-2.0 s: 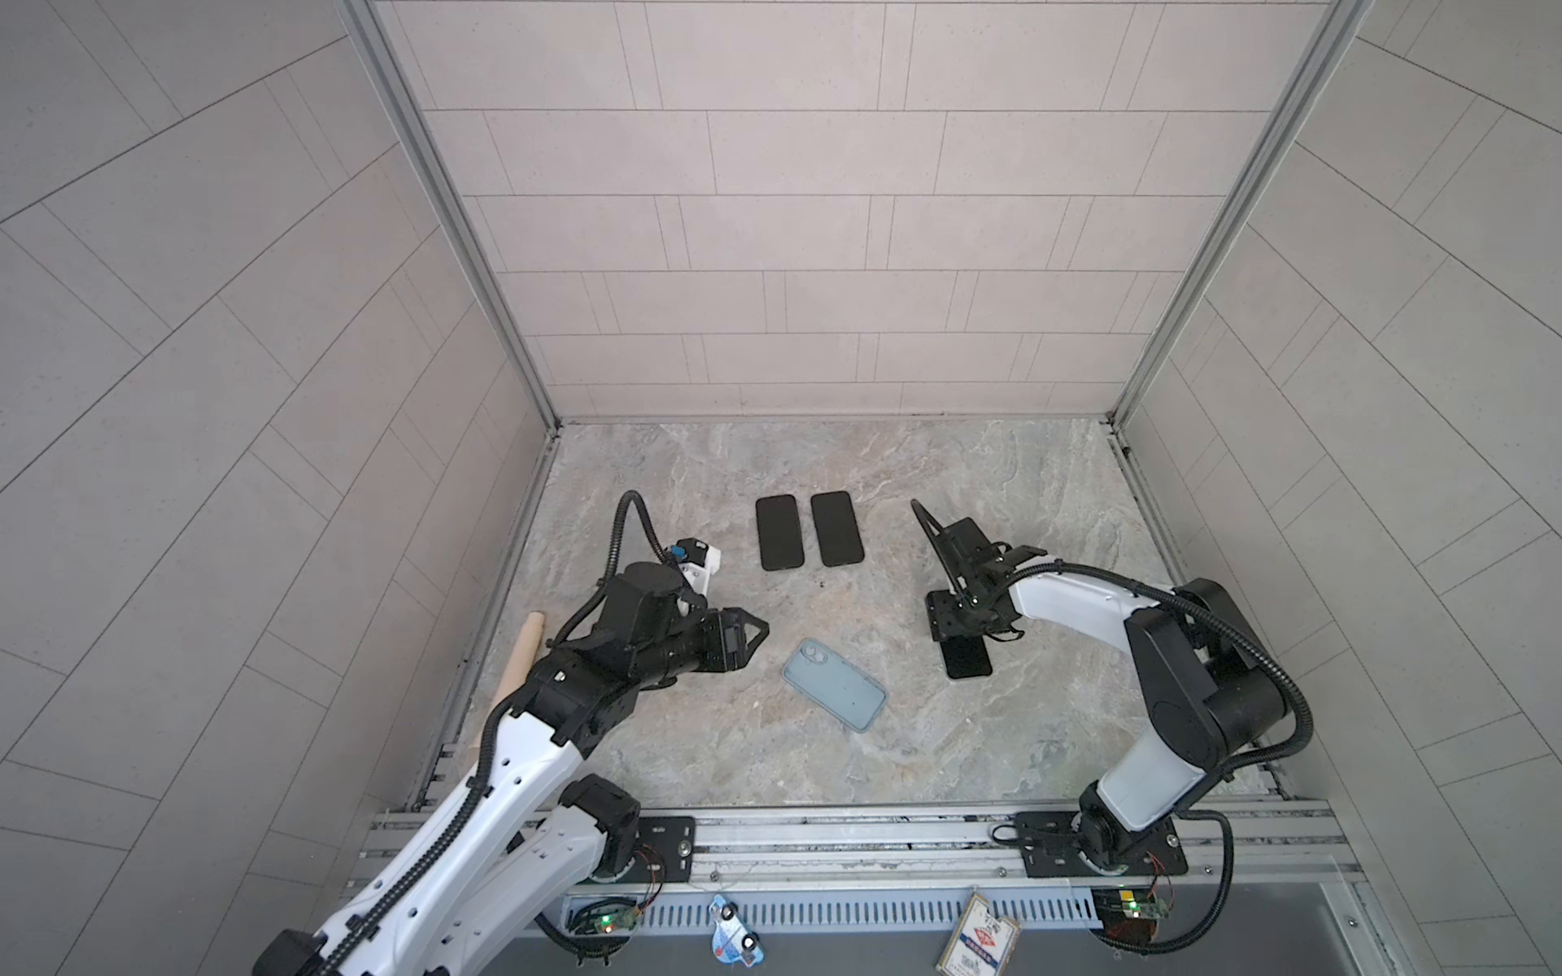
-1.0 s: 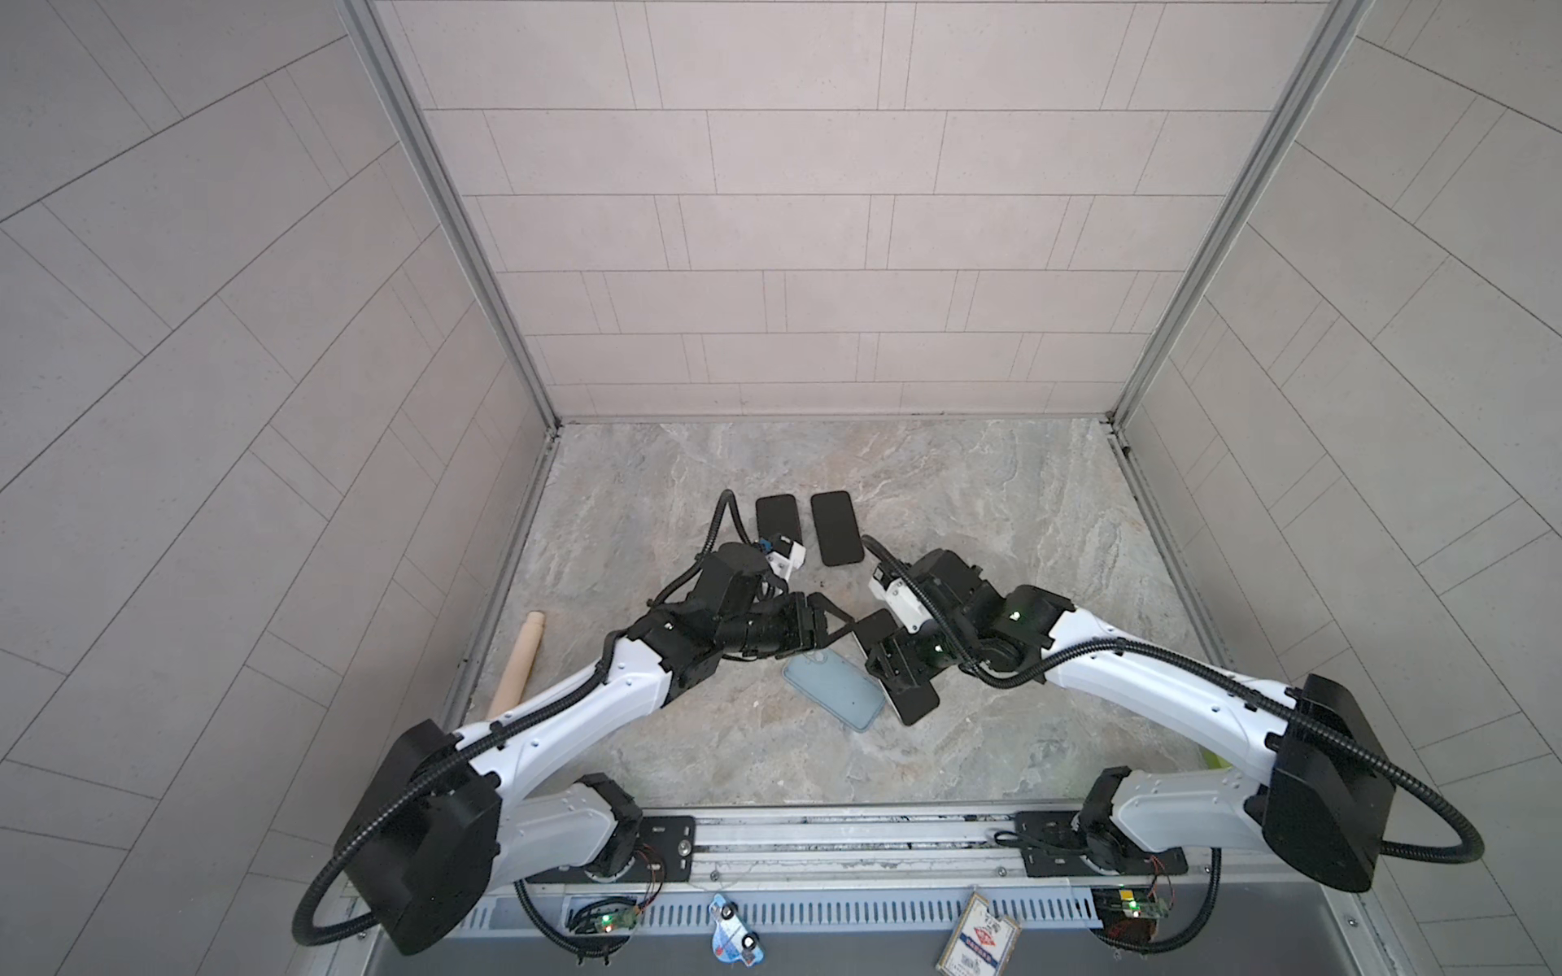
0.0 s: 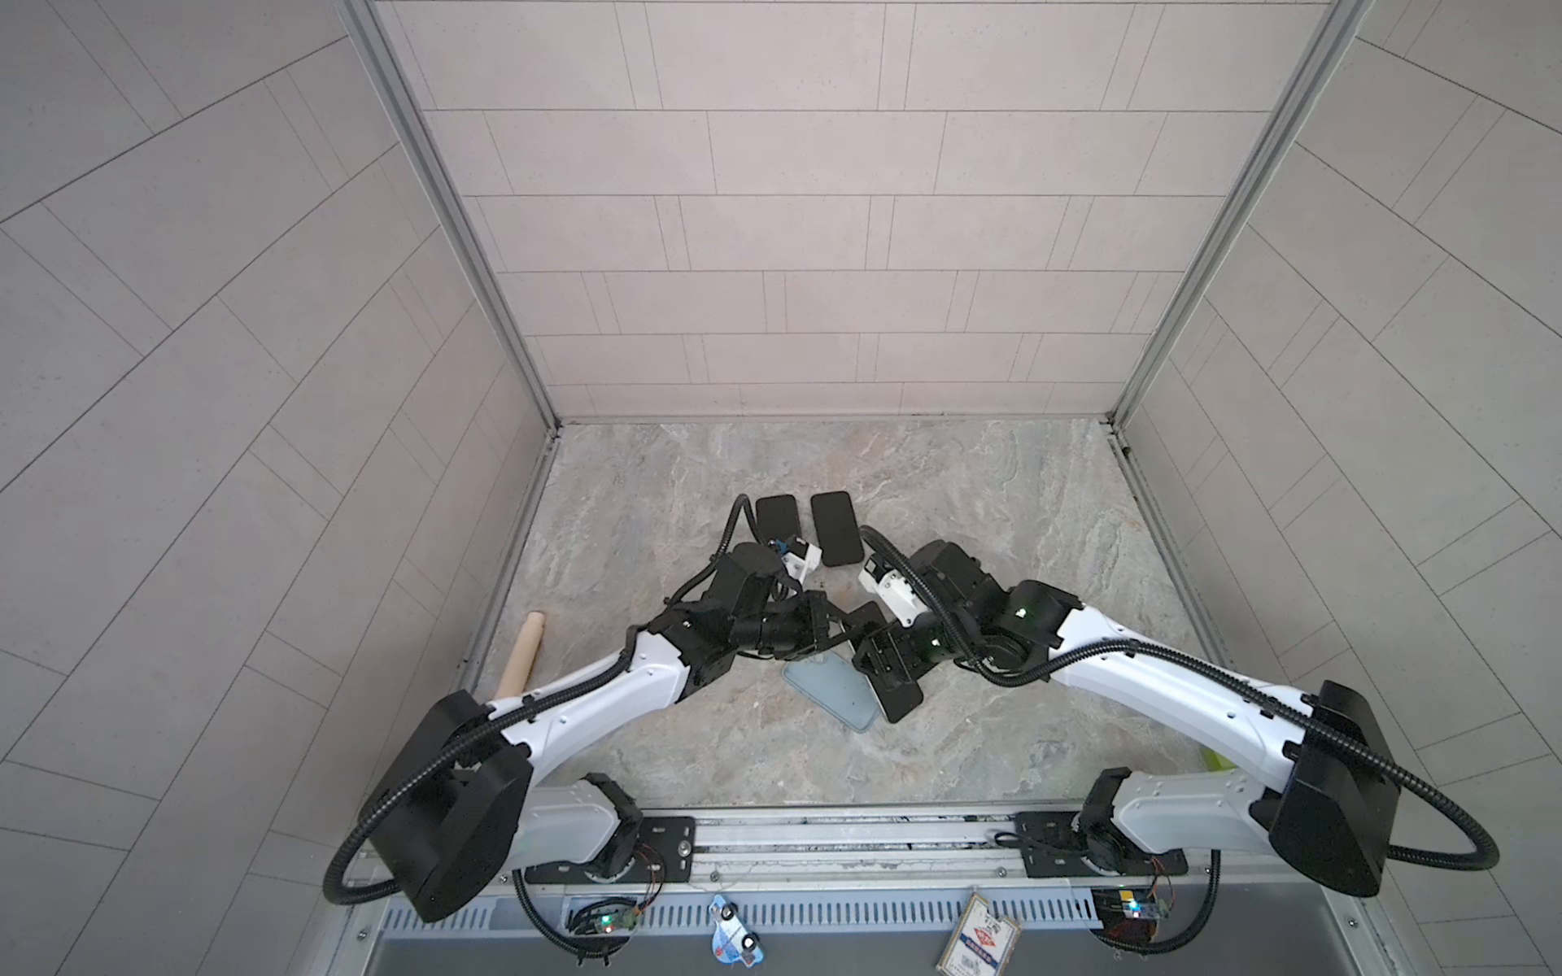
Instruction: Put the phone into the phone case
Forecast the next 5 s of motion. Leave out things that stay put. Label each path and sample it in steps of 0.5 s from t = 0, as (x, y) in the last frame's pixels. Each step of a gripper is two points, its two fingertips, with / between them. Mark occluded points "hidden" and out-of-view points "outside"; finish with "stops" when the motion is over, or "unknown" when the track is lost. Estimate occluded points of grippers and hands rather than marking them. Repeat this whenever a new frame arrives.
black phone: (883, 661) (835, 600) (840, 559) (840, 550) (838, 542) (846, 554) (912, 578) (943, 606) (961, 628) (945, 660) (935, 672)
left gripper: (857, 632)/(849, 620) (801, 586)/(791, 569) (803, 554)/(793, 542) (801, 543)/(790, 533) (797, 541)/(785, 529) (805, 547)/(793, 535) (802, 633)/(798, 623) (799, 664)/(800, 651) stops
right gripper: (859, 664)/(903, 649) (871, 634)/(879, 612) (849, 605)/(862, 595) (866, 574)/(876, 581) (871, 561)/(881, 573) (886, 581)/(896, 571) (944, 598)/(955, 604) (971, 623)/(981, 633) (988, 645)/(997, 655) (975, 676)/(985, 684) (965, 685)/(975, 692)

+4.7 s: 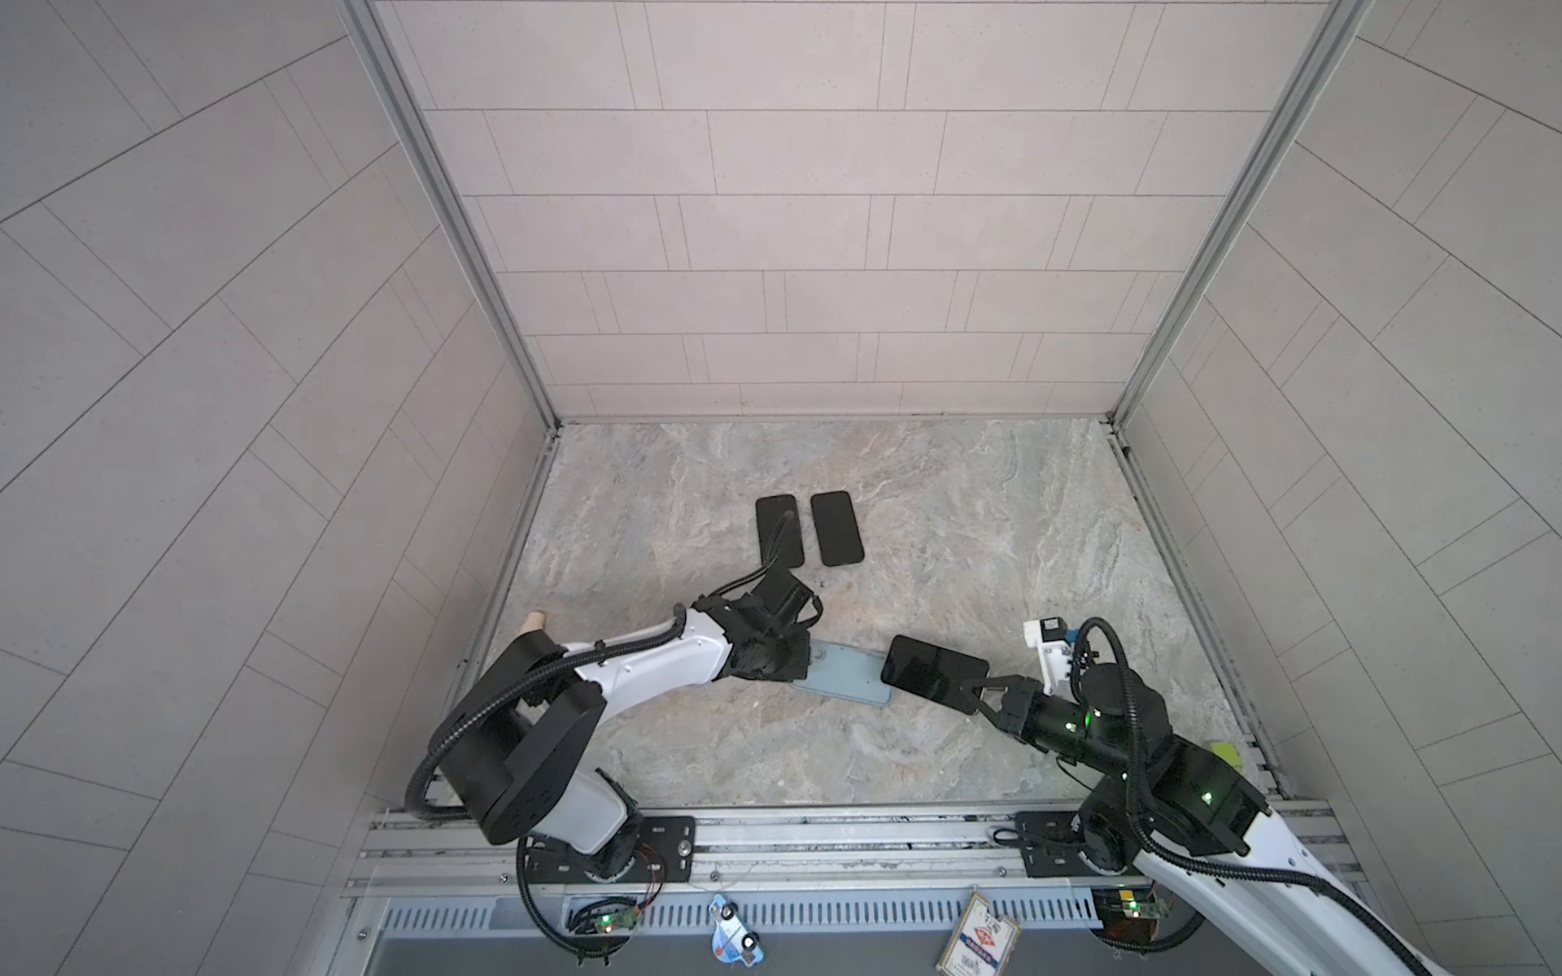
black phone: (935, 673) (935, 671) (919, 666) (894, 637) (860, 639) (844, 655) (842, 664) (854, 669) stops
left gripper: (805, 669)/(808, 654) (798, 664)/(803, 649) (780, 657)/(773, 647) (767, 636)/(761, 626) (750, 623)/(743, 614) (750, 625)/(743, 617) (764, 633)/(756, 623) (766, 637)/(759, 630) (766, 637)/(759, 630) (779, 639)/(771, 632) (791, 673)/(783, 666)
right gripper: (967, 688)/(976, 695) (964, 683)/(974, 691) (950, 676)/(960, 686) (927, 645)/(935, 655) (894, 641)/(902, 649) (878, 651)/(885, 659) (876, 660)/(884, 667) (889, 666)/(896, 676) (893, 668)/(900, 680) (871, 656)/(901, 673) (874, 666)/(898, 678)

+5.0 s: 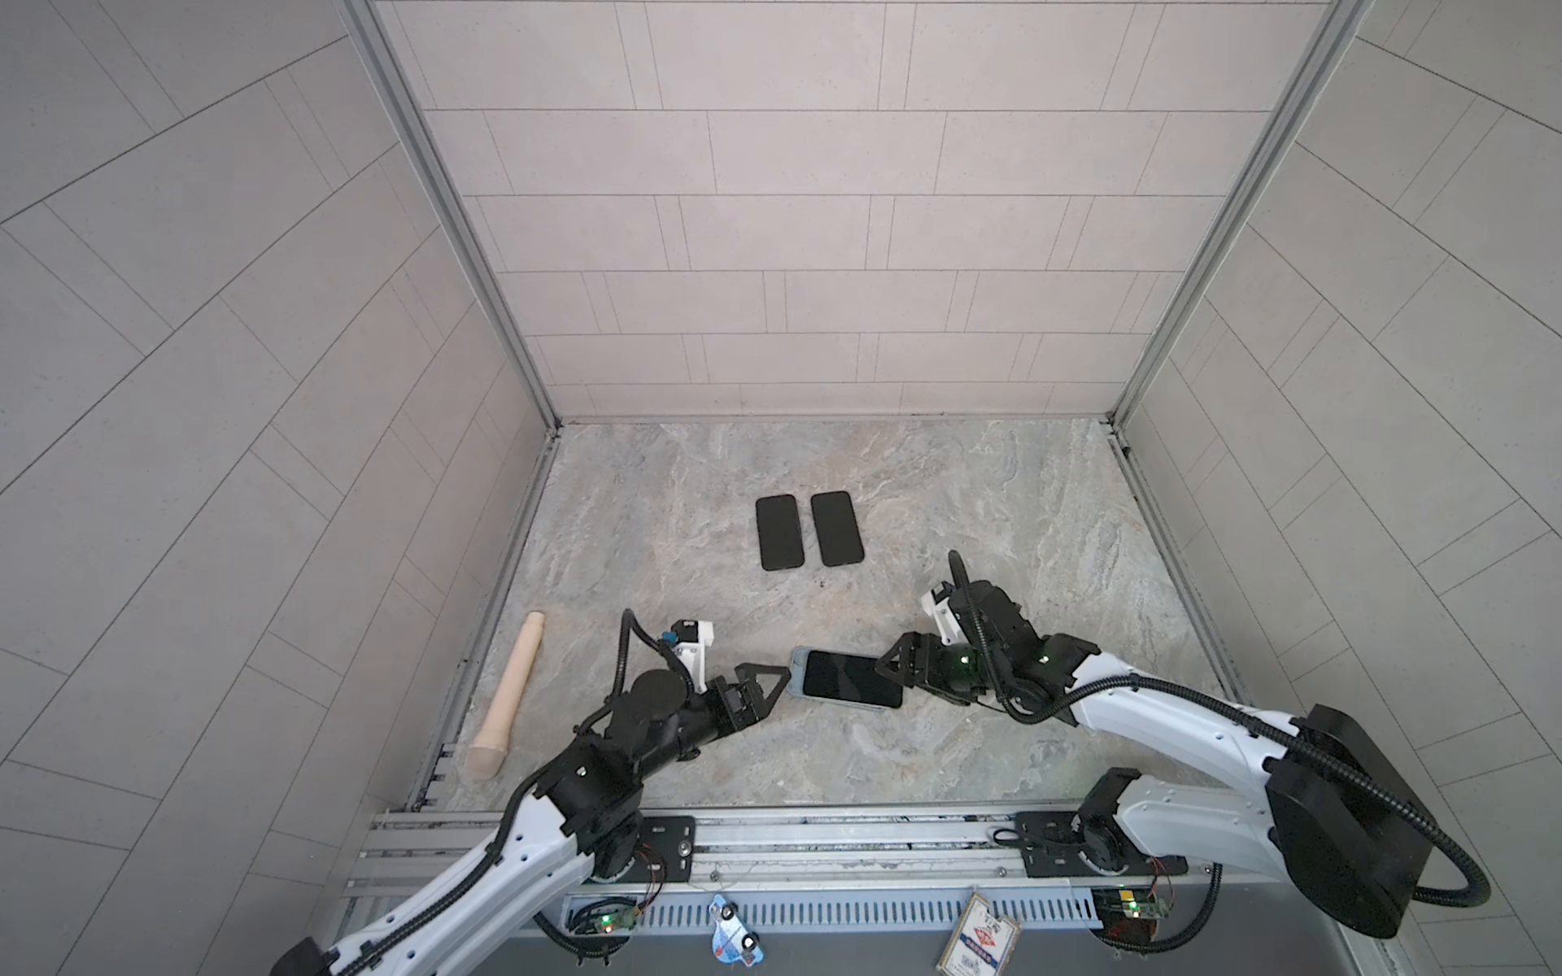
left gripper: (791, 673)/(783, 666) (757, 644)/(752, 637) (789, 645)/(782, 637) (807, 651)/(800, 644) stops

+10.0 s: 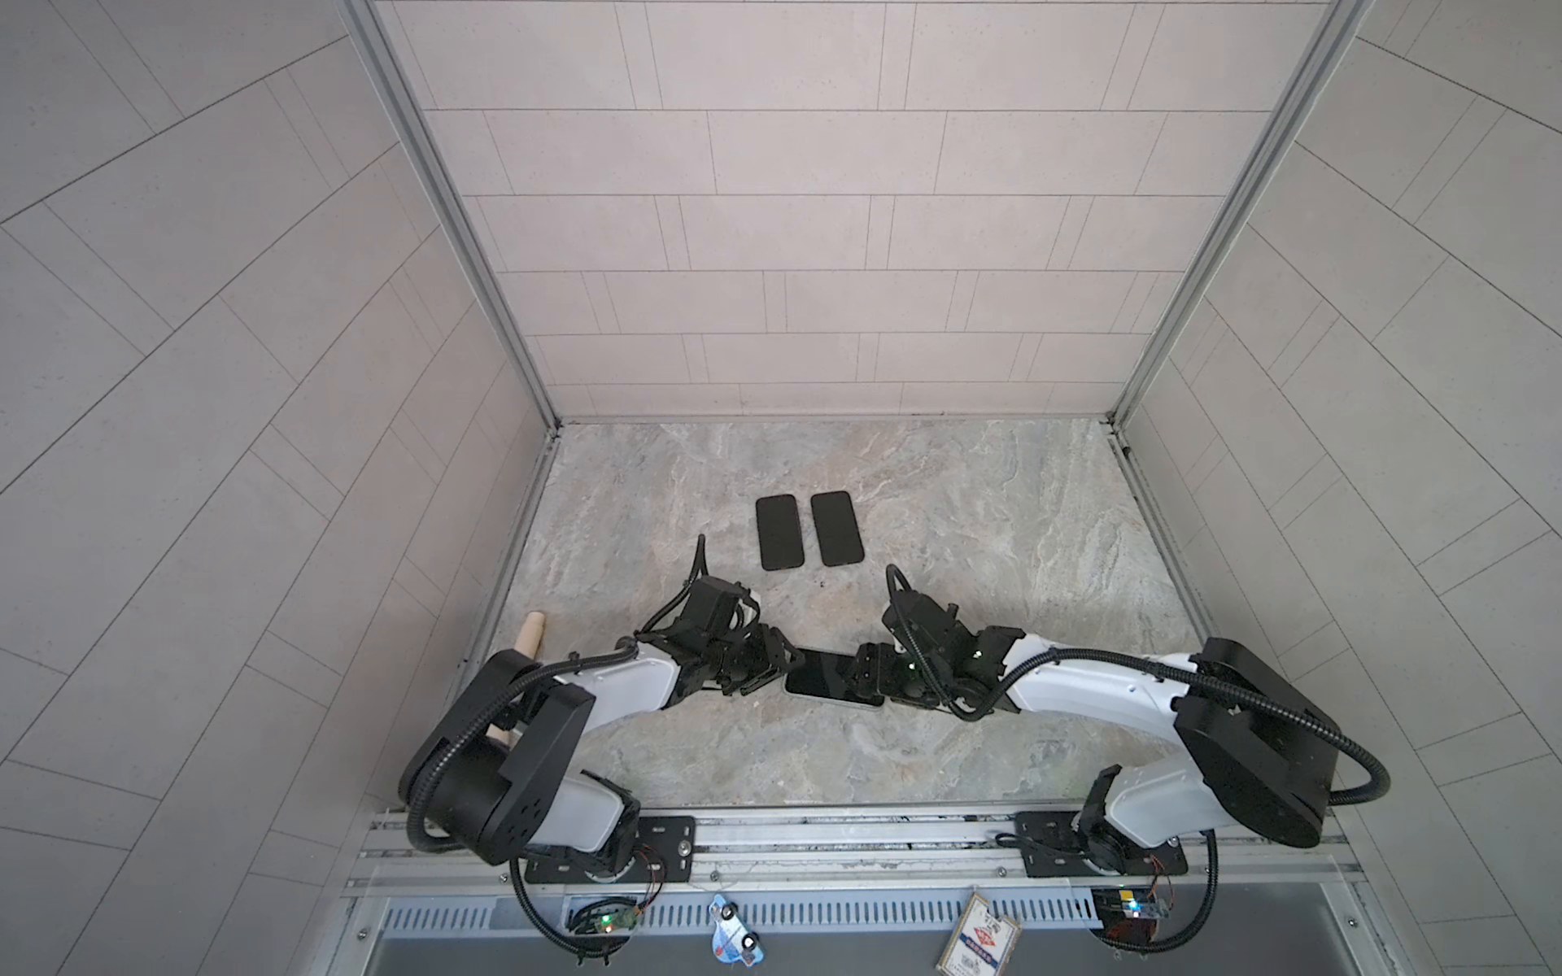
right gripper: (849, 671)/(862, 688) (851, 664)/(863, 684) (874, 673)/(881, 696) (881, 677)/(886, 701) (877, 678)/(882, 703) (871, 678)/(876, 703) stops

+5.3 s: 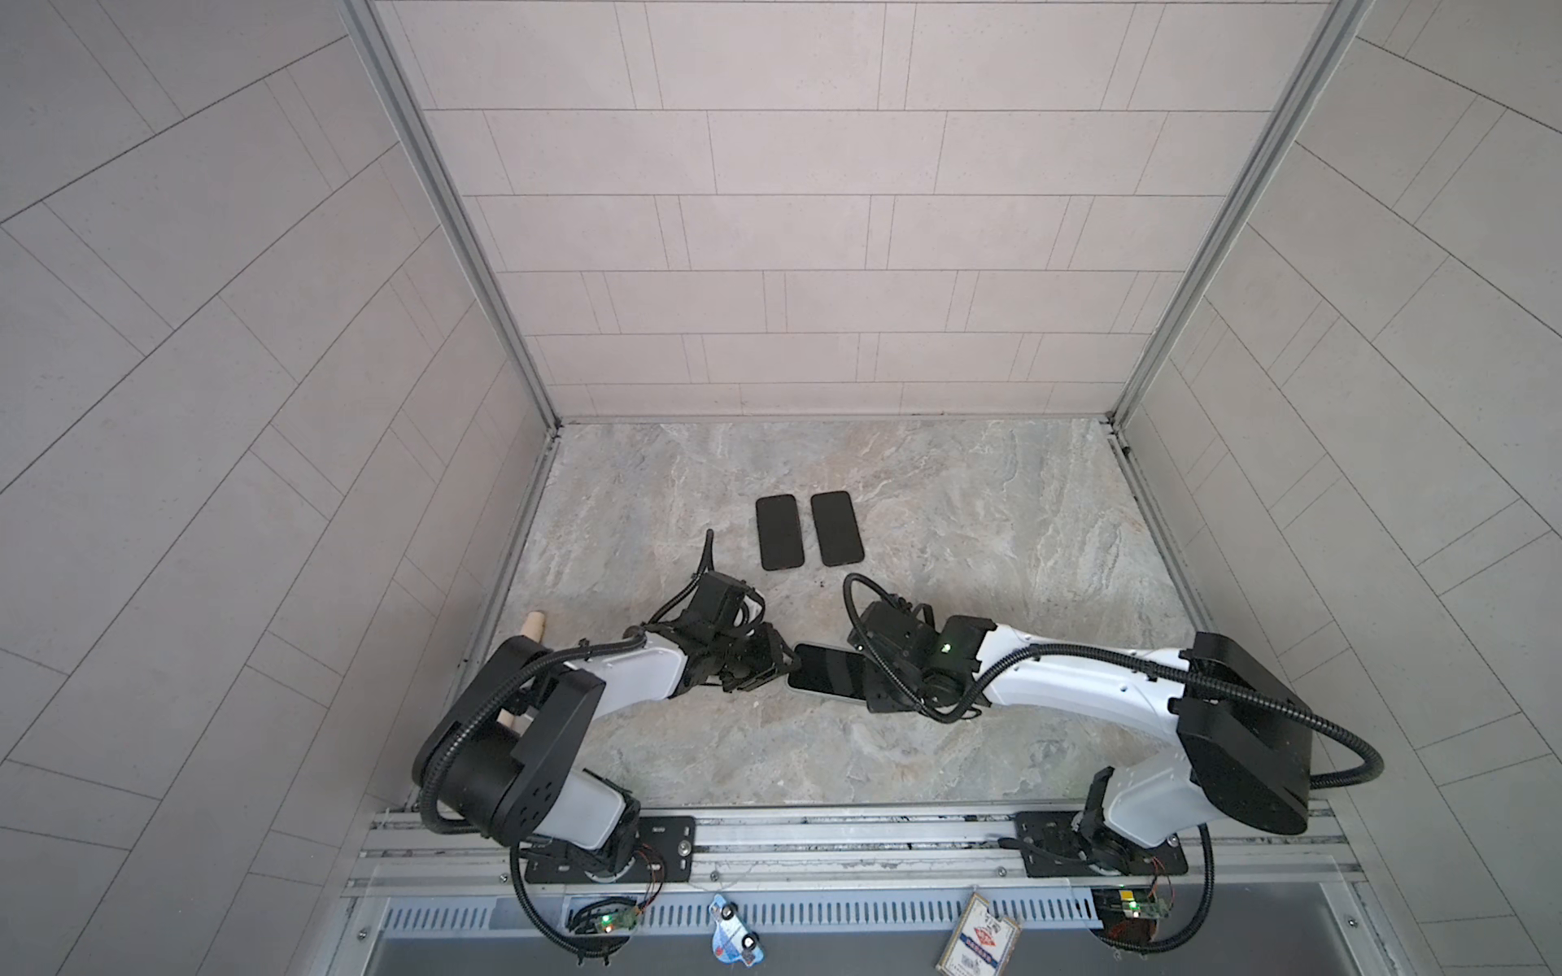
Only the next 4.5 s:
right gripper: (864, 681)/(869, 705) (859, 683)/(864, 708) (859, 683)/(864, 708) (864, 686)/(868, 711) (866, 687)/(871, 711) (865, 684)/(870, 709) (874, 672)/(879, 694) (886, 651)/(891, 671) stops

